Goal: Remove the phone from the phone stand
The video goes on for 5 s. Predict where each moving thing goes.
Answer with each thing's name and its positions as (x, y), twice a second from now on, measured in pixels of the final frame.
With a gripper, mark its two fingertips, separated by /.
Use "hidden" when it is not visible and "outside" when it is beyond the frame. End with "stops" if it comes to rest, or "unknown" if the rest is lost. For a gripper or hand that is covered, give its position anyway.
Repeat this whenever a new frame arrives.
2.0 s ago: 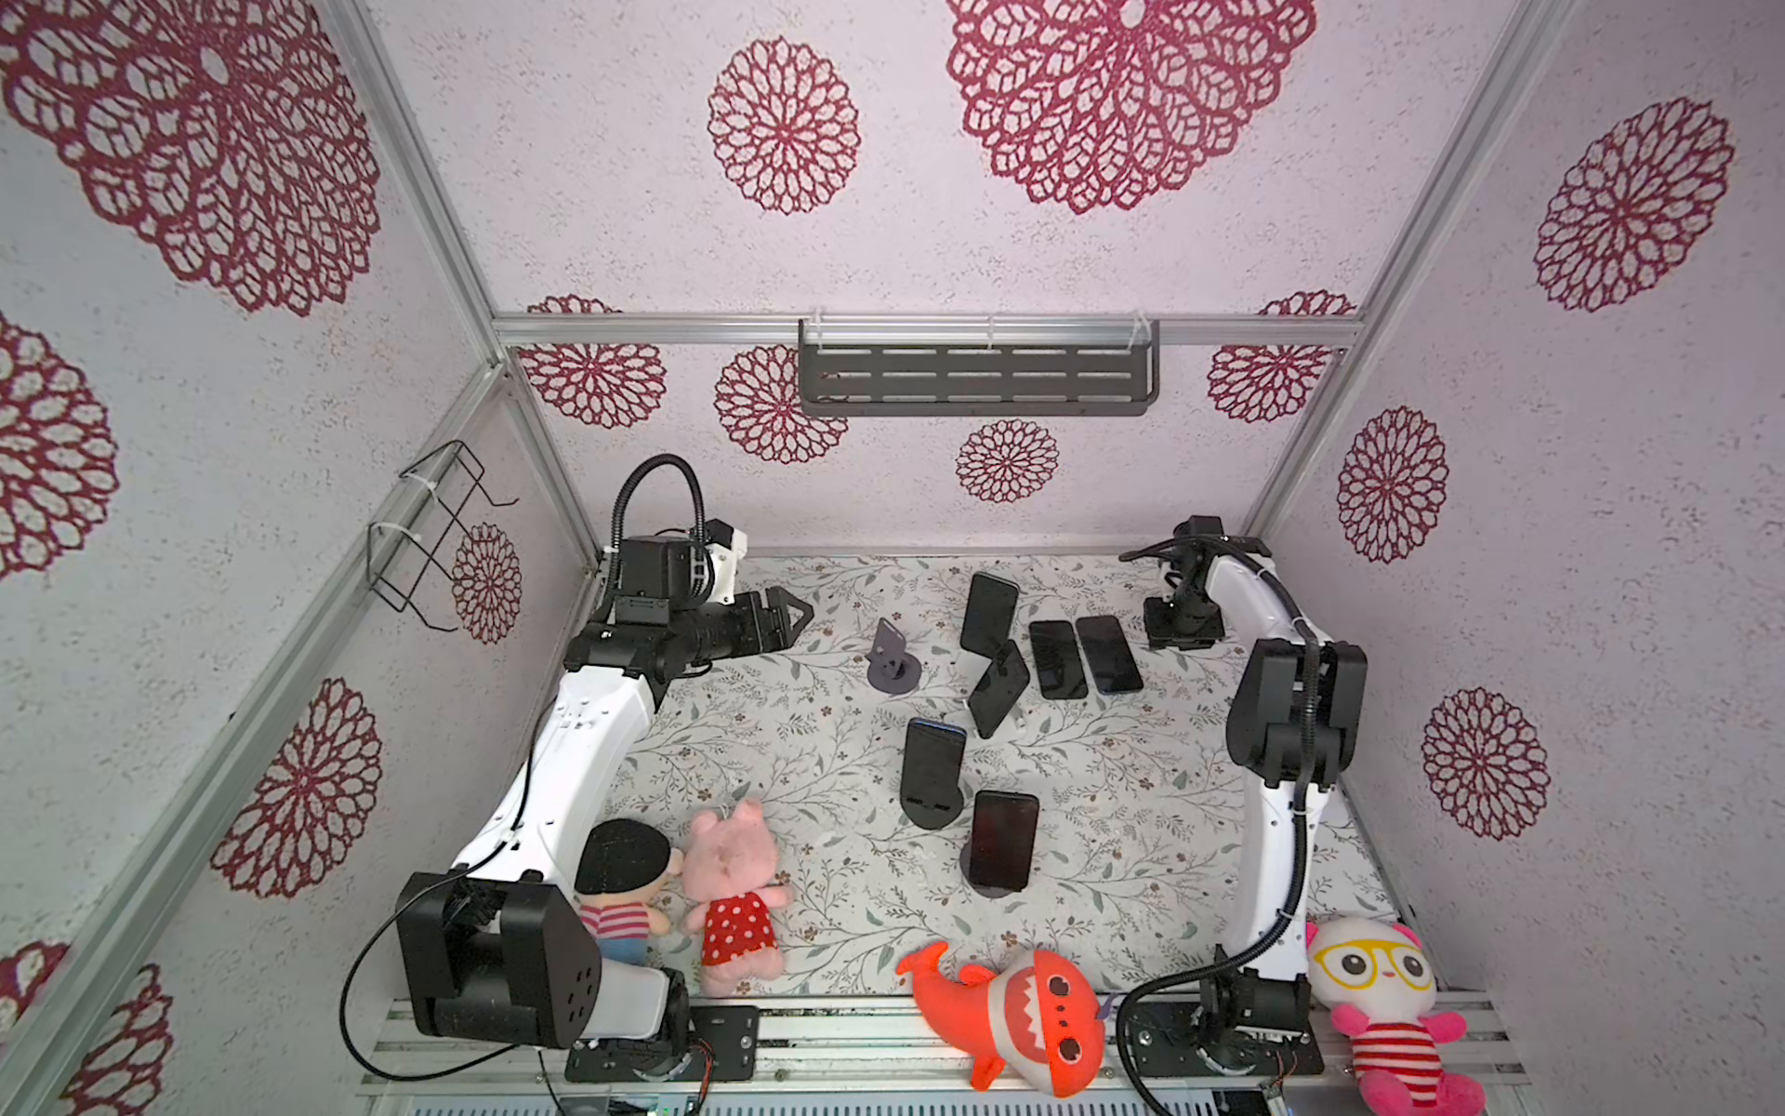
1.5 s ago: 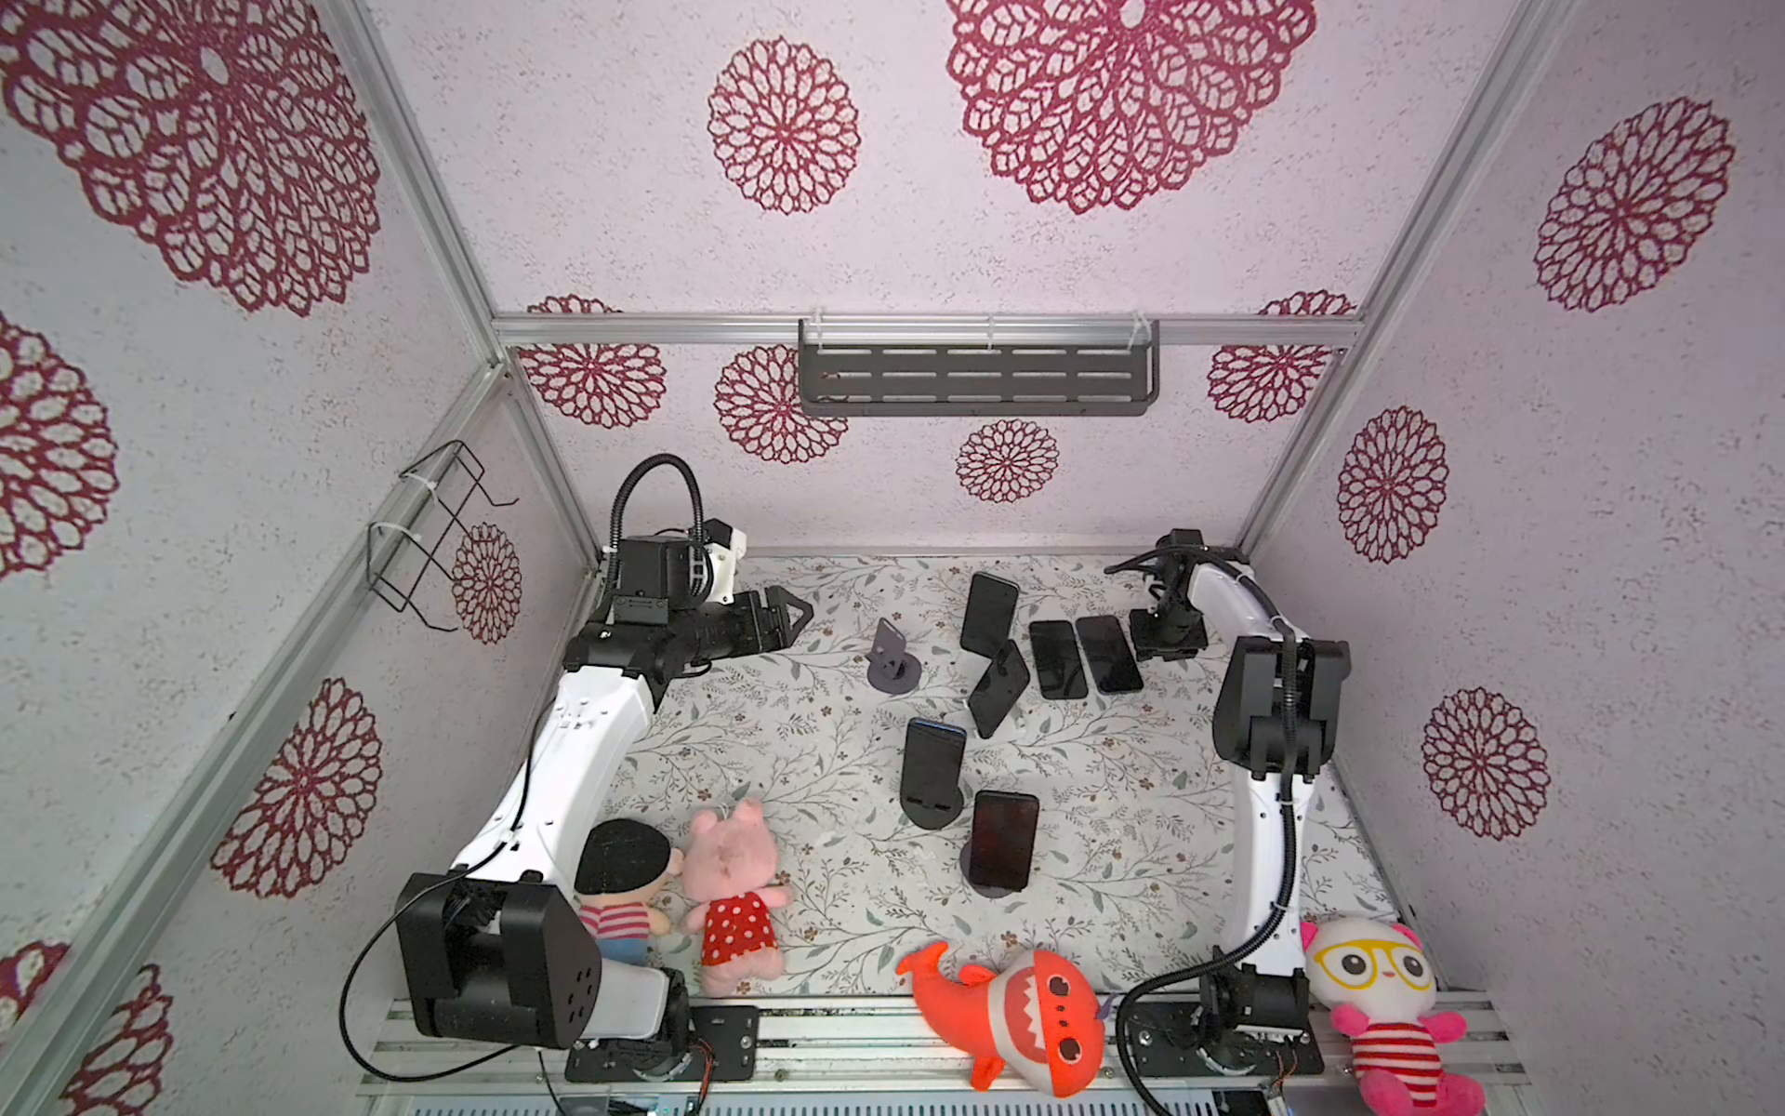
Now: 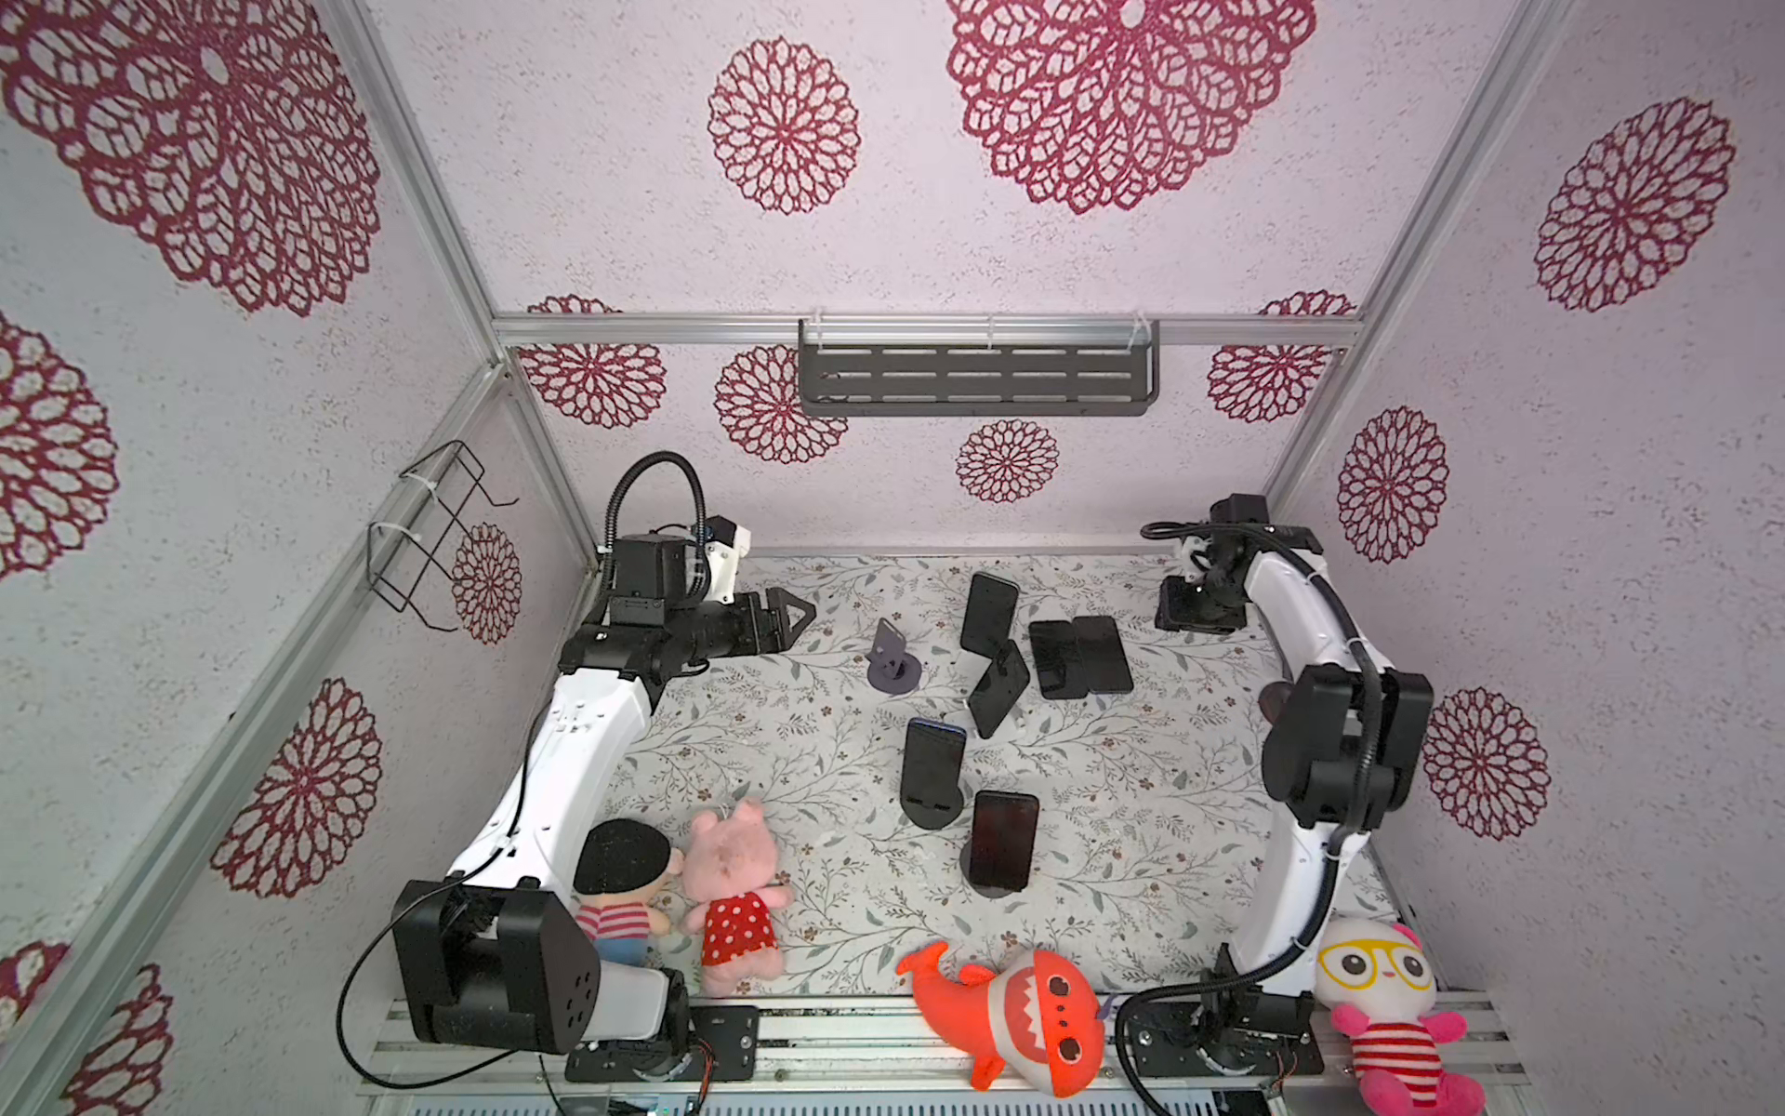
black phone: (987, 614) (987, 614) (987, 614) (987, 614) (985, 614) (985, 610) (983, 600) (976, 566) (933, 593) (905, 626) (904, 628)
left gripper: (817, 608)/(817, 617) (867, 614)/(865, 622) (866, 632)/(864, 640) (865, 634)/(862, 642) (867, 636)/(864, 644) (869, 640)/(866, 648) (872, 623)/(869, 630) (873, 586)/(872, 591) (883, 579)/(883, 588) (894, 583)/(894, 598) (902, 601)/(900, 613)
right gripper: (1157, 619)/(1160, 631) (1054, 597)/(1063, 614) (1014, 590)/(1024, 608) (1003, 592)/(1011, 610) (1002, 594)/(1008, 607) (1000, 593)/(1005, 604) (999, 583)/(1004, 594) (999, 549)/(1004, 560) (958, 570)/(964, 581) (932, 596)/(938, 607) (932, 597)/(937, 608)

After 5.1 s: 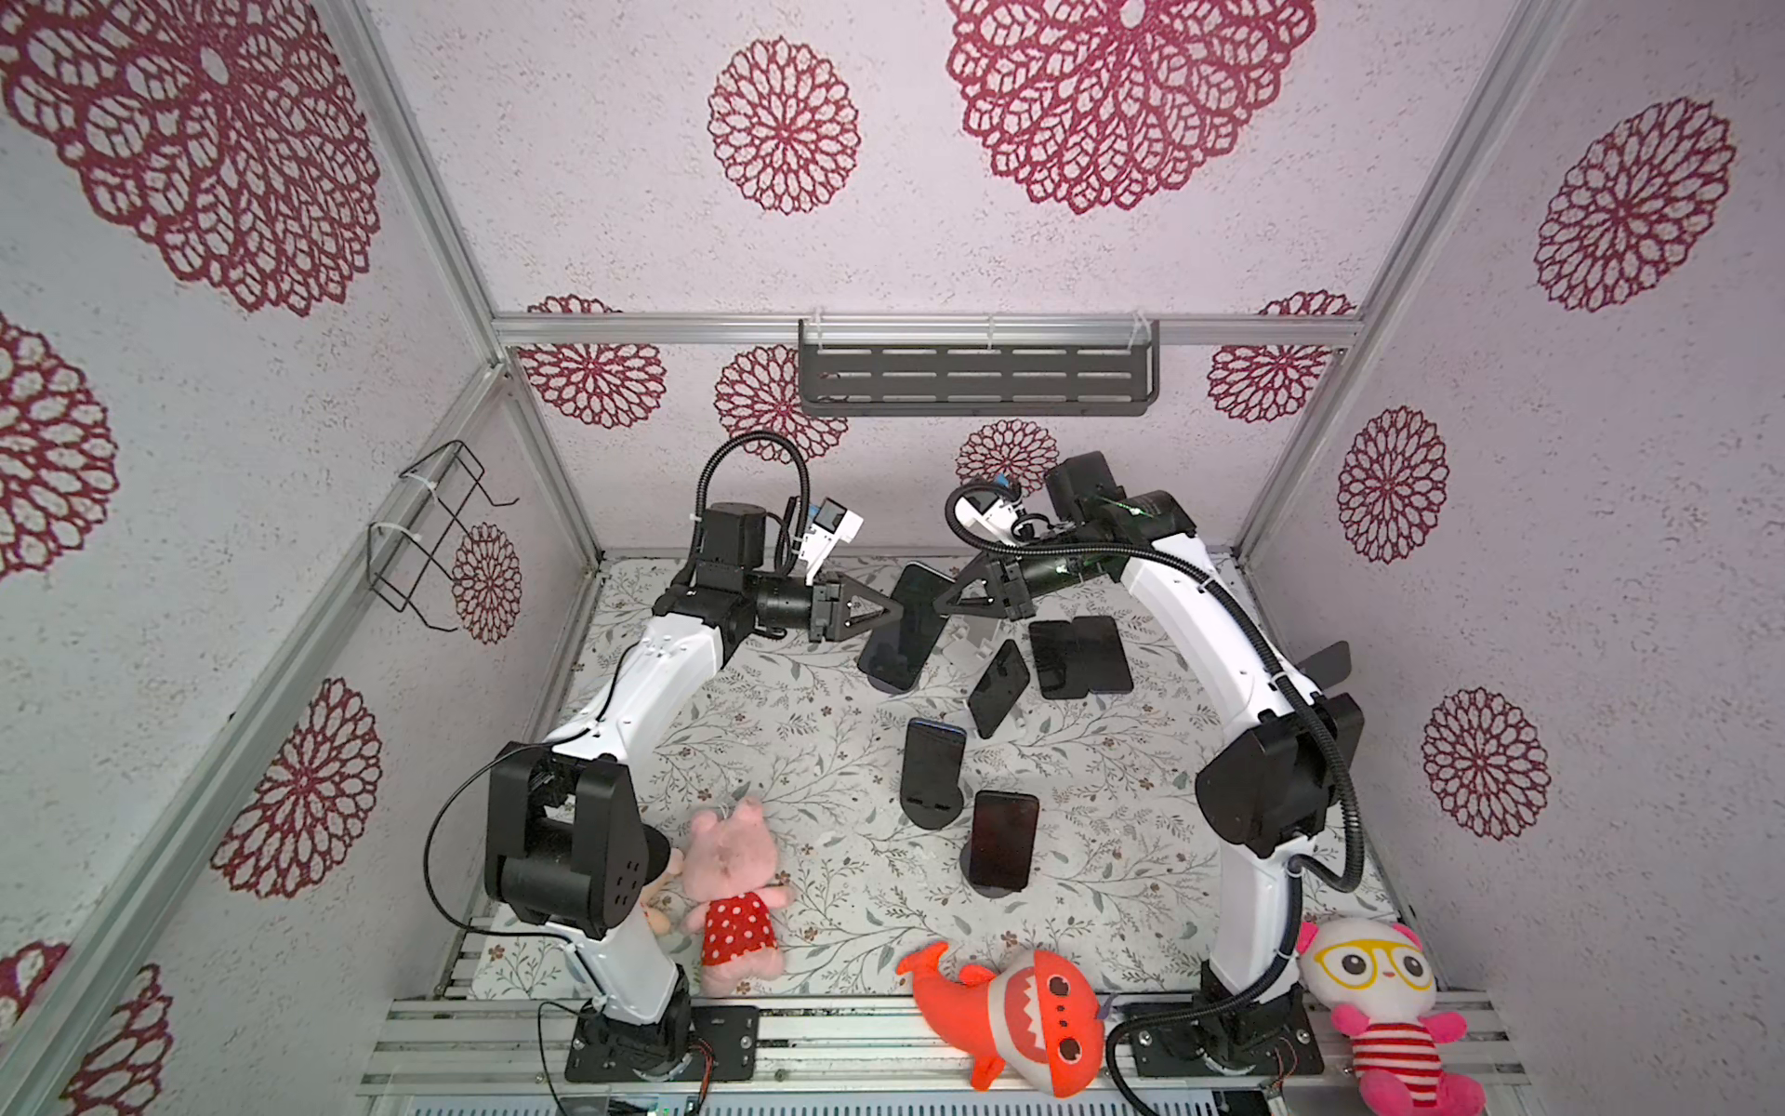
black phone: (904, 628) (912, 631) (898, 605) (872, 601) (837, 612) (826, 616) (828, 614) (829, 614) (831, 614) (831, 611) (871, 566)
left gripper: (904, 605)/(901, 617) (909, 608)/(906, 619) (885, 584)/(884, 595) (858, 584)/(858, 595) (829, 599)/(829, 610) (821, 603)/(821, 614) (823, 603)/(823, 614) (823, 603)/(823, 614) (823, 603)/(823, 614) (820, 569)/(834, 600) (802, 555)/(828, 573)
right gripper: (932, 597)/(937, 608) (937, 600)/(943, 611) (955, 586)/(965, 599) (924, 600)/(936, 621) (860, 634)/(873, 666) (819, 646)/(842, 678) (816, 639)/(838, 666) (812, 639)/(833, 663) (812, 642)/(831, 658) (812, 642)/(828, 656) (849, 602)/(864, 613)

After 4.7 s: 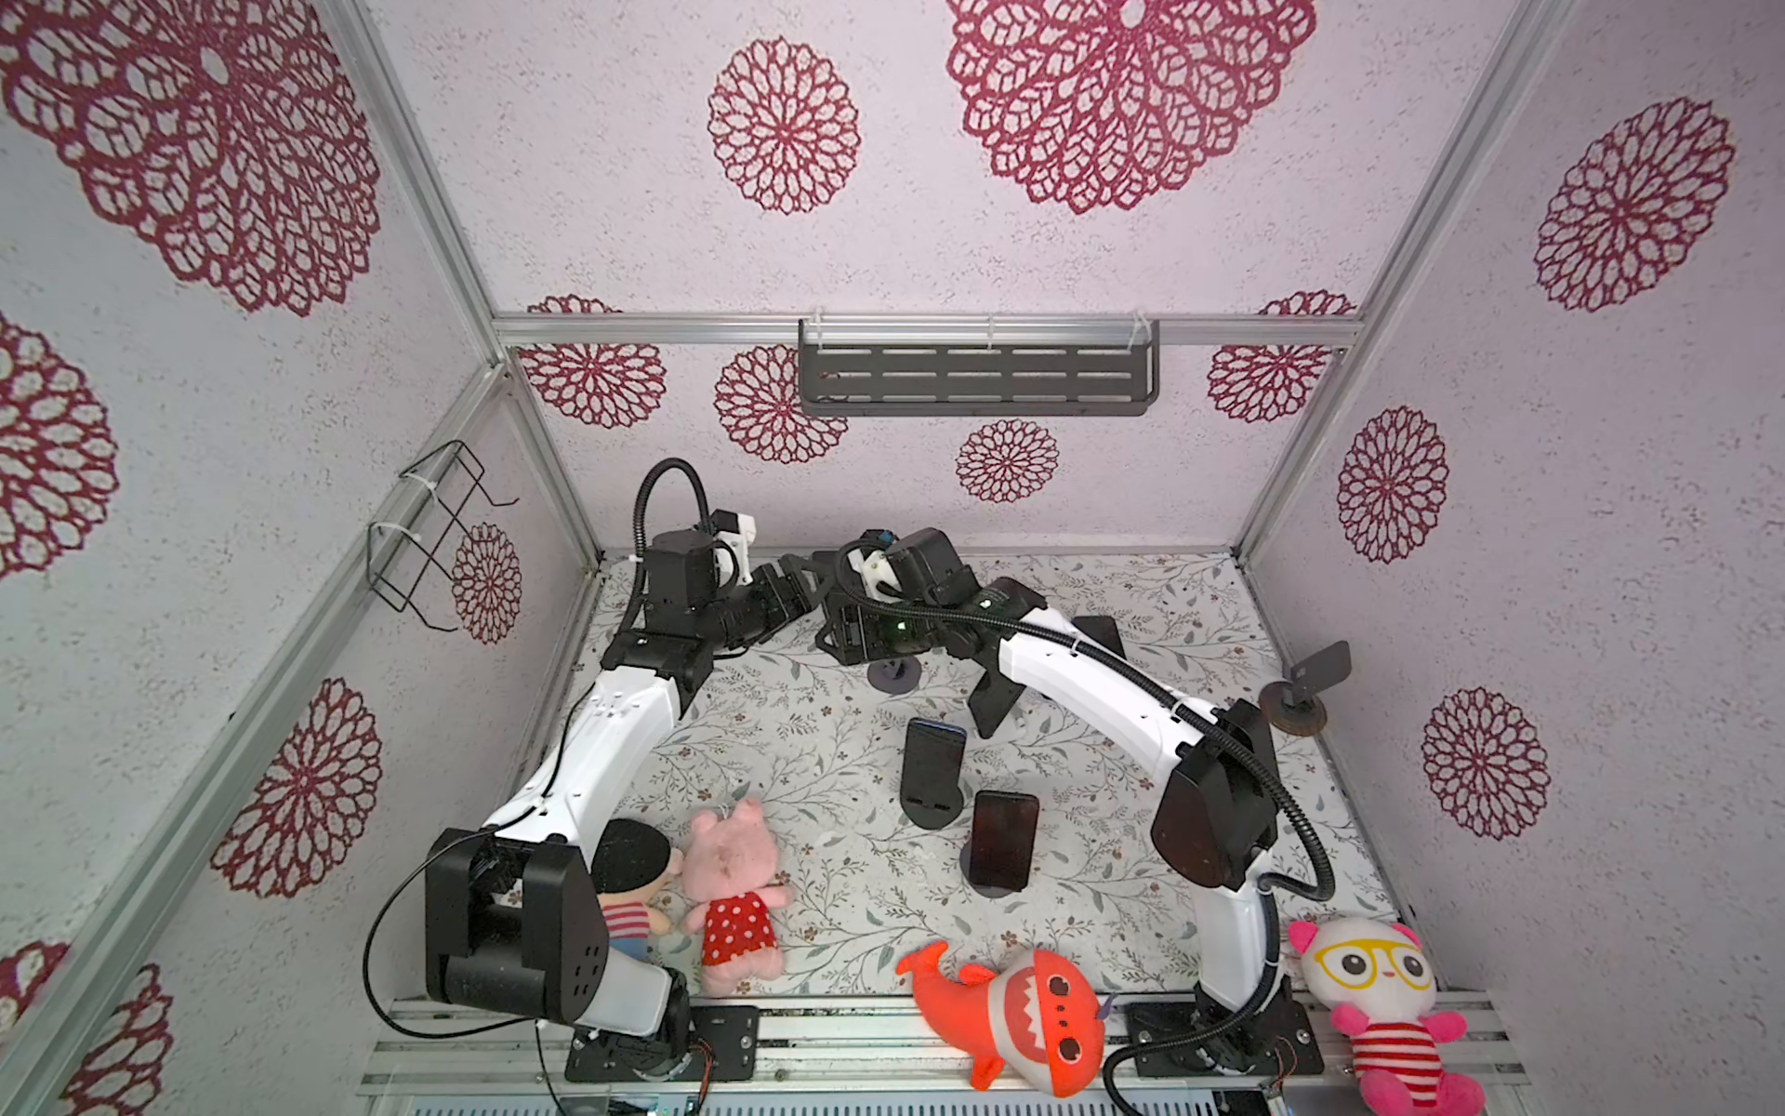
black phone: (839, 603) (892, 541) (1029, 508) (1080, 567) (1132, 628) (1148, 628) (1157, 628) (1149, 642) stops
right gripper: (817, 639)/(834, 650) (870, 578)/(884, 589) (1007, 541)/(1021, 552) (1064, 592)/(1078, 603) (1121, 647)/(1135, 658) (1135, 647)/(1149, 658) (1143, 647)/(1157, 658) (1135, 659)/(1149, 670) stops

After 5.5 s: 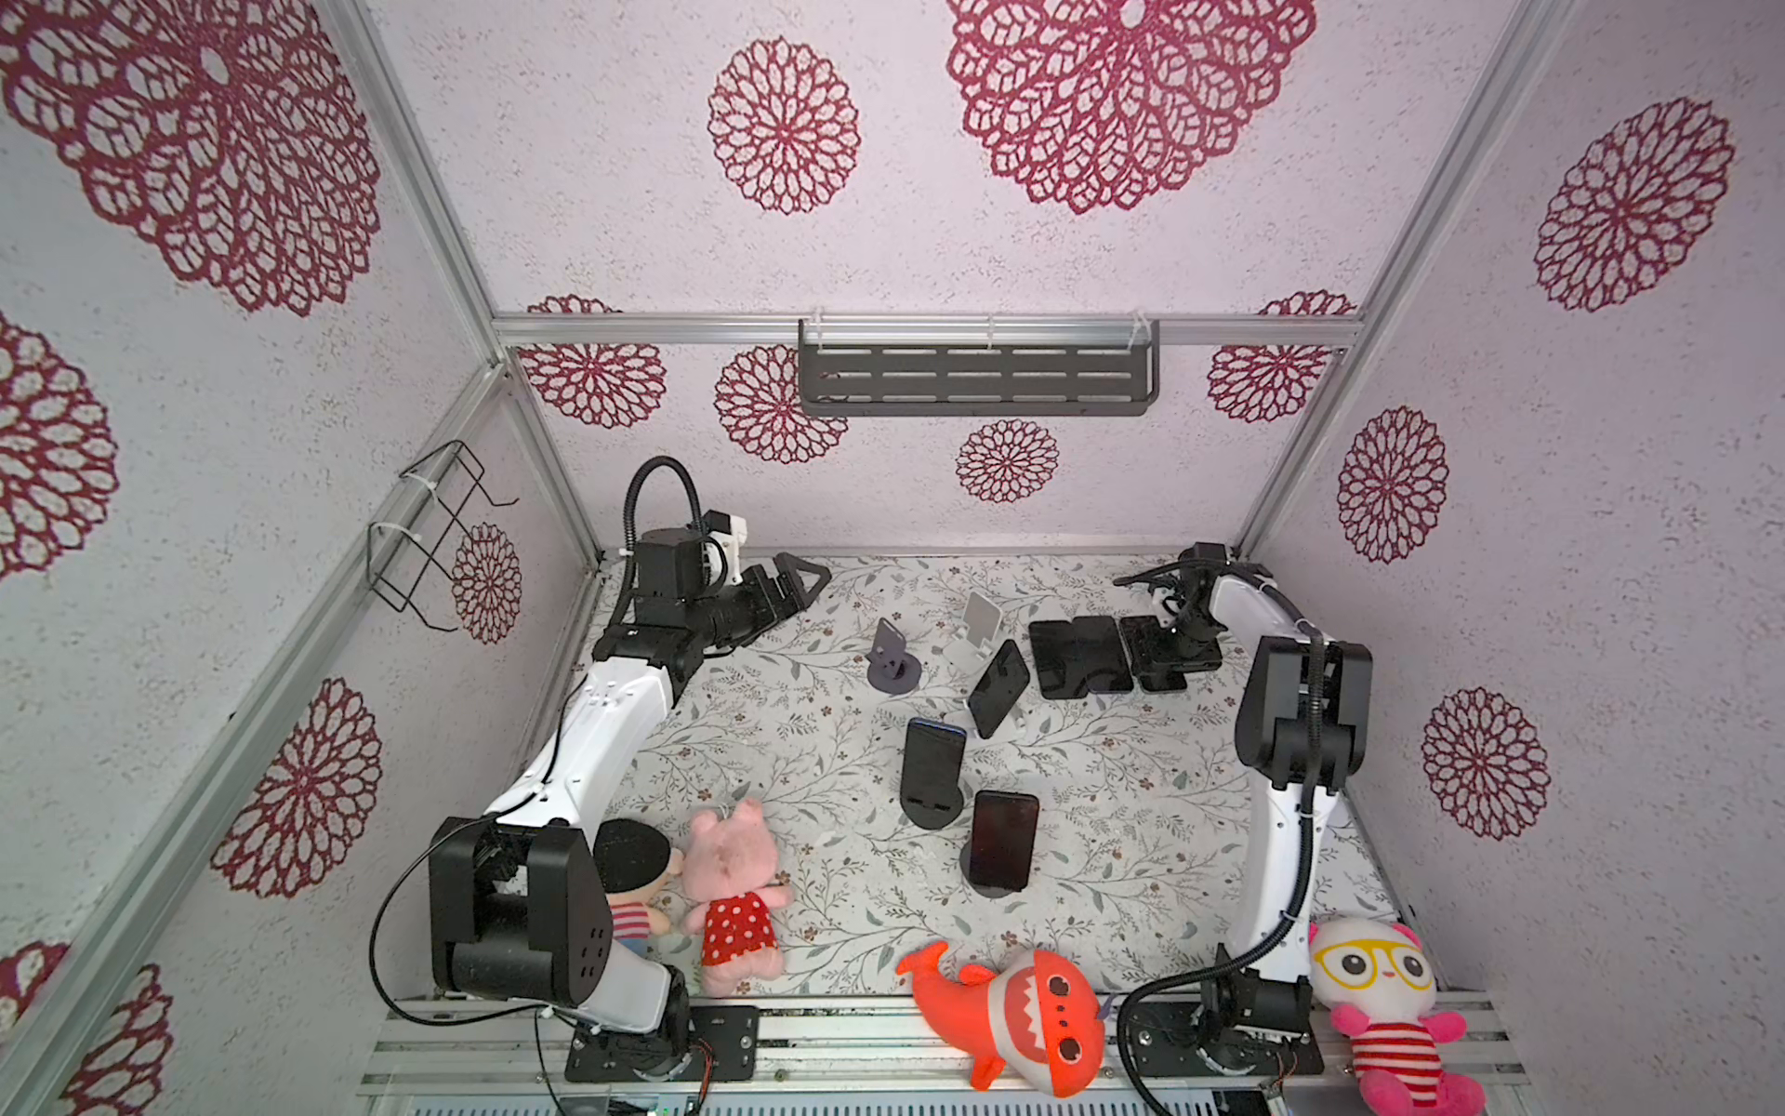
left gripper: (800, 555)/(831, 572) (800, 555)/(831, 572) (800, 555)/(831, 572) (798, 555)/(828, 569) (796, 554)/(827, 569) (793, 553)/(826, 569) (794, 555)/(826, 569) (841, 587)/(856, 600) (895, 640)/(893, 652) (929, 724)/(916, 740) (932, 728)/(922, 742)
right gripper: (1138, 664)/(1152, 672) (1152, 650)/(1163, 661) (1166, 636)/(1174, 650) (1183, 643)/(1189, 654) (1179, 646)/(1185, 657) (1172, 647)/(1177, 658) (1173, 649)/(1178, 661) (1139, 651)/(1148, 667) (1106, 661)/(1118, 682) (1114, 693)/(1130, 721) (1118, 696)/(1135, 724)

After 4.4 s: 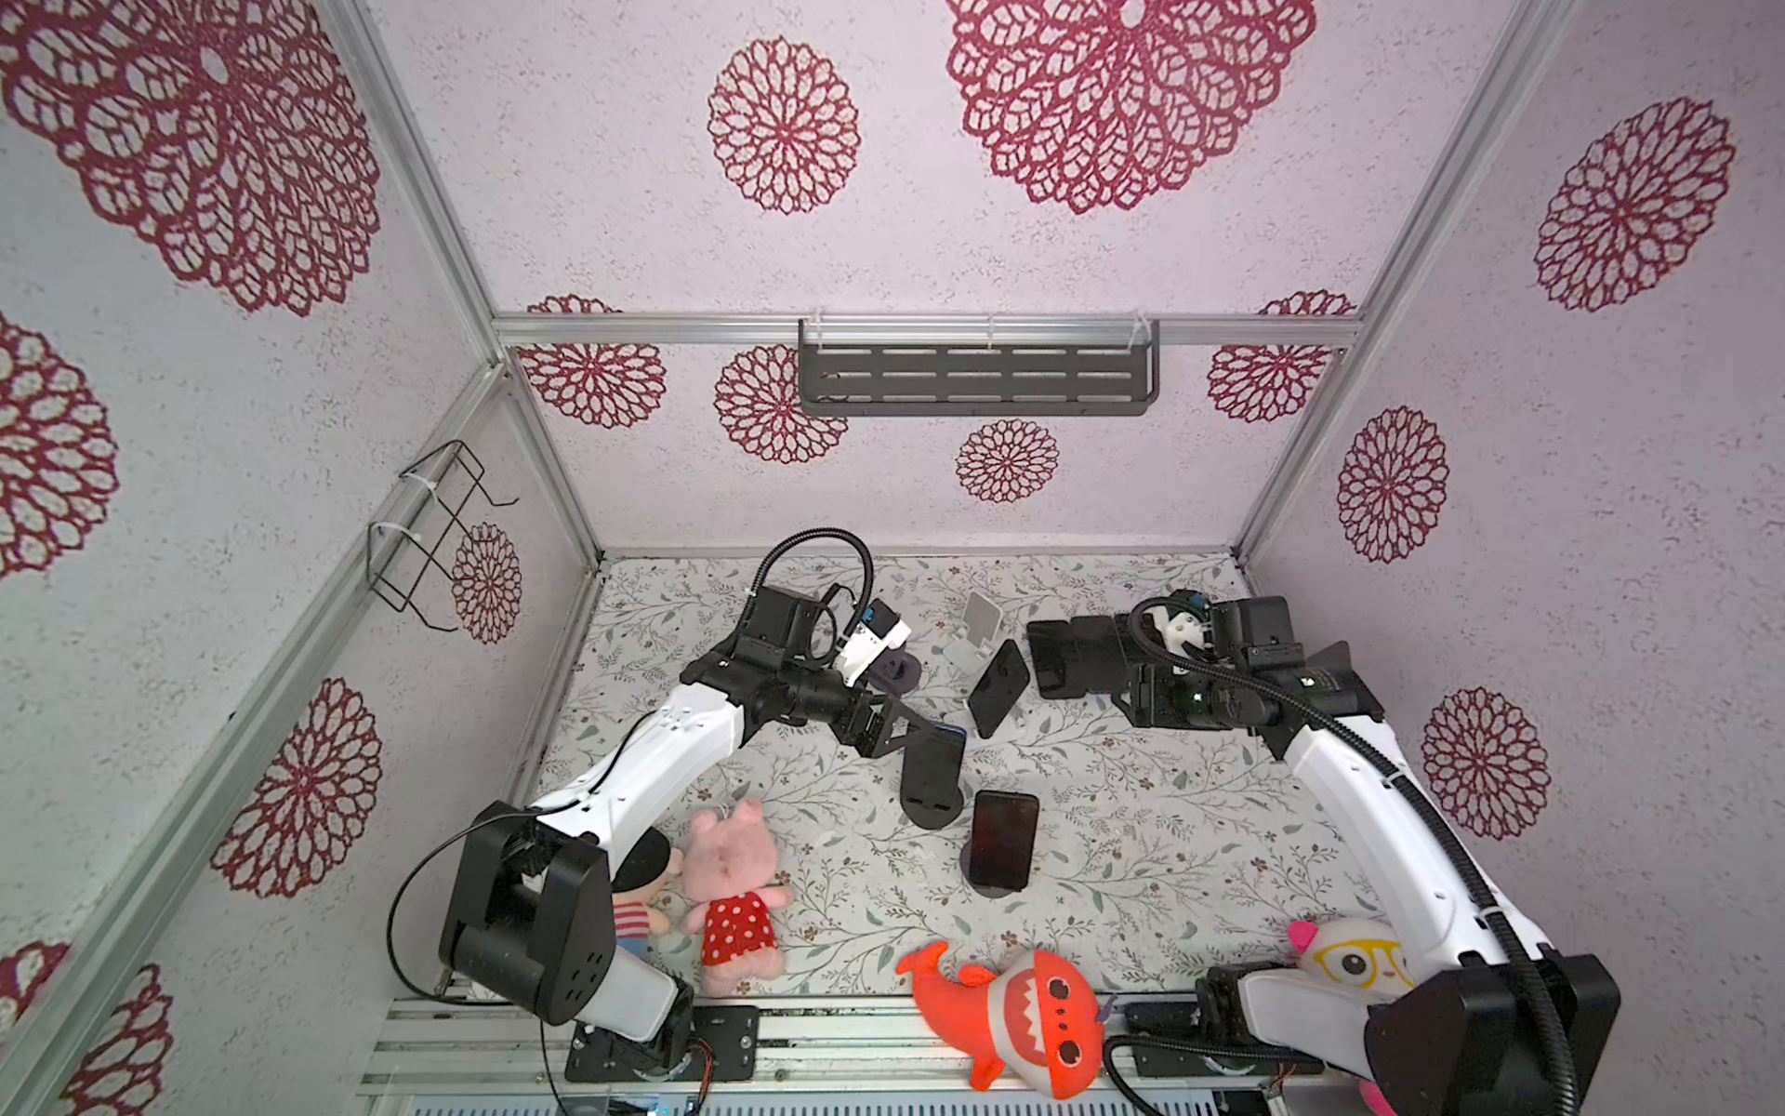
black phone with blue edge: (932, 762) (934, 764) (936, 766) (932, 767) (920, 731) (901, 679) (887, 663) (893, 675) stops
left gripper: (929, 723)/(915, 739) (931, 727)/(921, 742) (933, 732)/(926, 744) (931, 734)/(925, 745) (913, 697)/(909, 709) (881, 646)/(880, 656) (858, 632)/(858, 641) (862, 647)/(862, 656) (862, 646)/(862, 656) (860, 641)/(861, 656) (850, 623)/(855, 656)
right gripper: (1113, 692)/(1130, 720) (1117, 695)/(1134, 723) (1122, 699)/(1139, 727) (1124, 695)/(1141, 723) (1110, 661)/(1127, 689) (1043, 642)/(1060, 673) (930, 664)/(953, 699) (879, 675)/(906, 706) (872, 681)/(897, 706) stops

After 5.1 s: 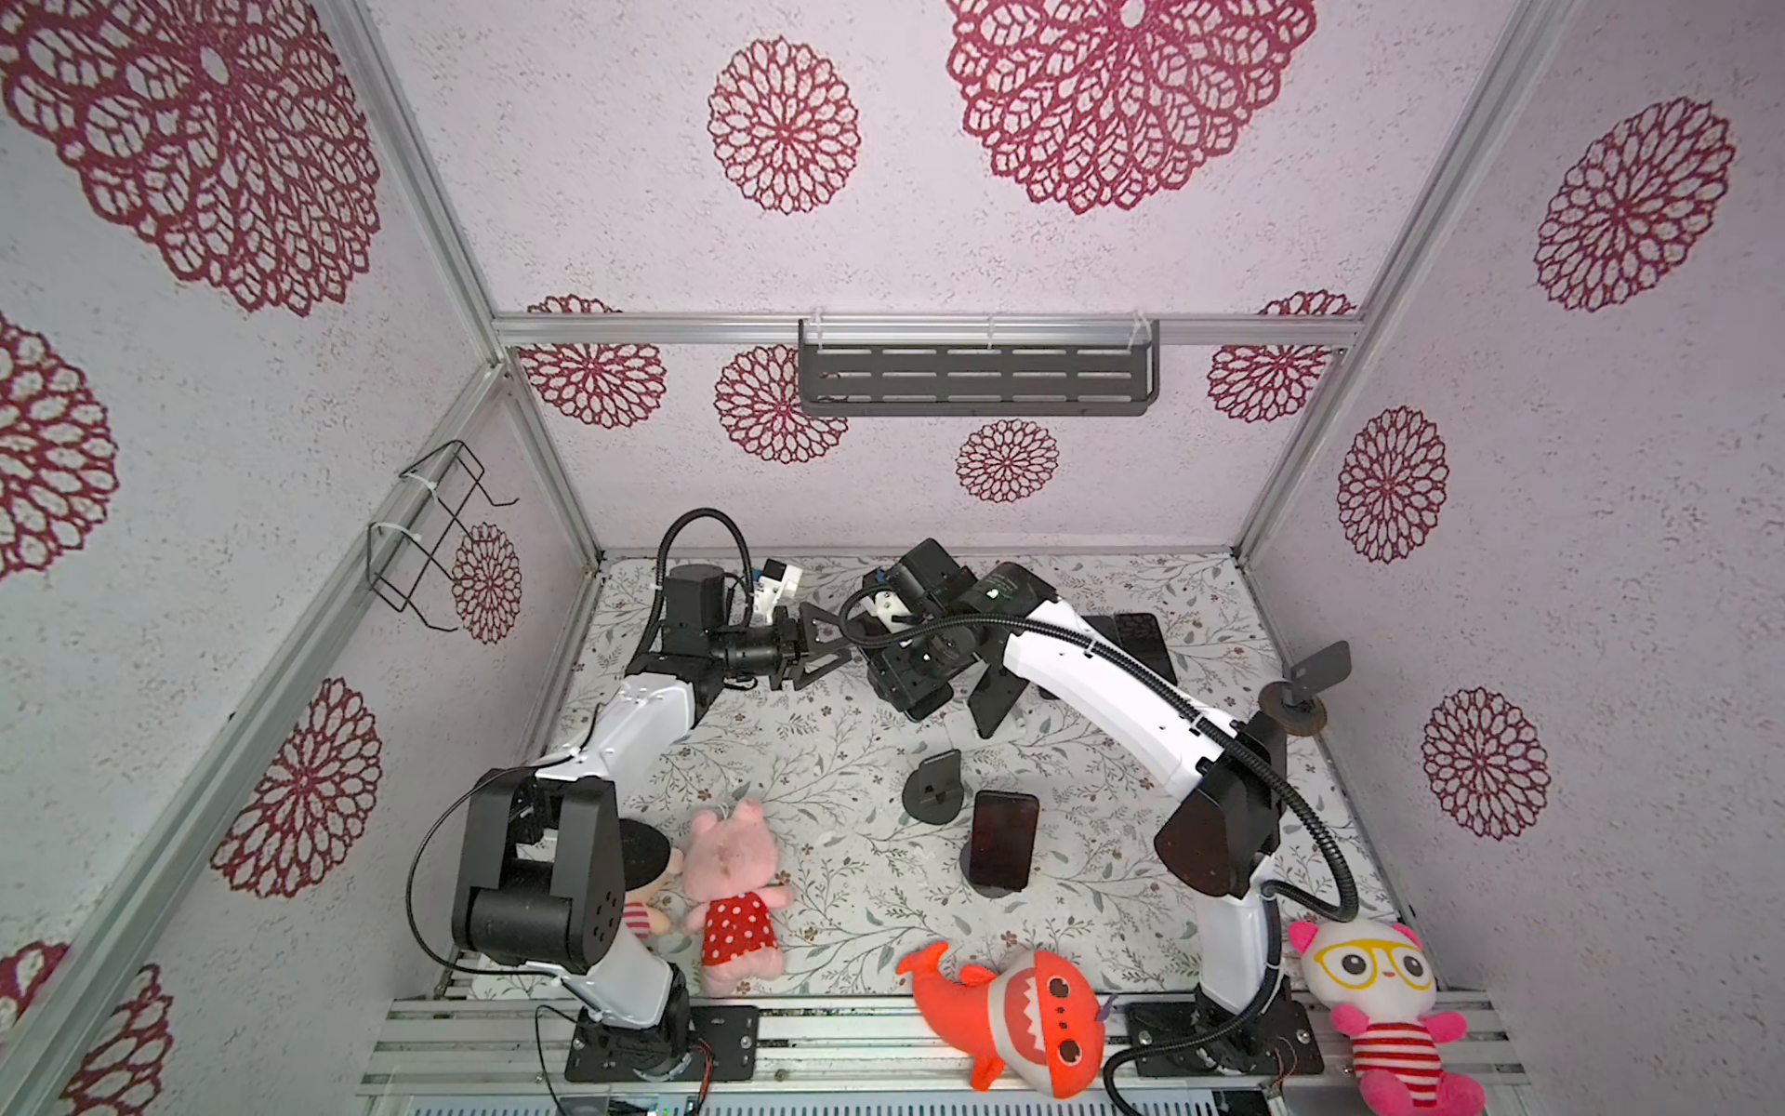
black phone with blue edge: (904, 664) (1030, 694) (1157, 724) (1197, 732) (1187, 733) stops
right gripper: (876, 678)/(895, 695) (1002, 707)/(1021, 721) (1129, 736)/(1146, 748) (1169, 744)/(1186, 755) (1159, 742)/(1176, 753) stops

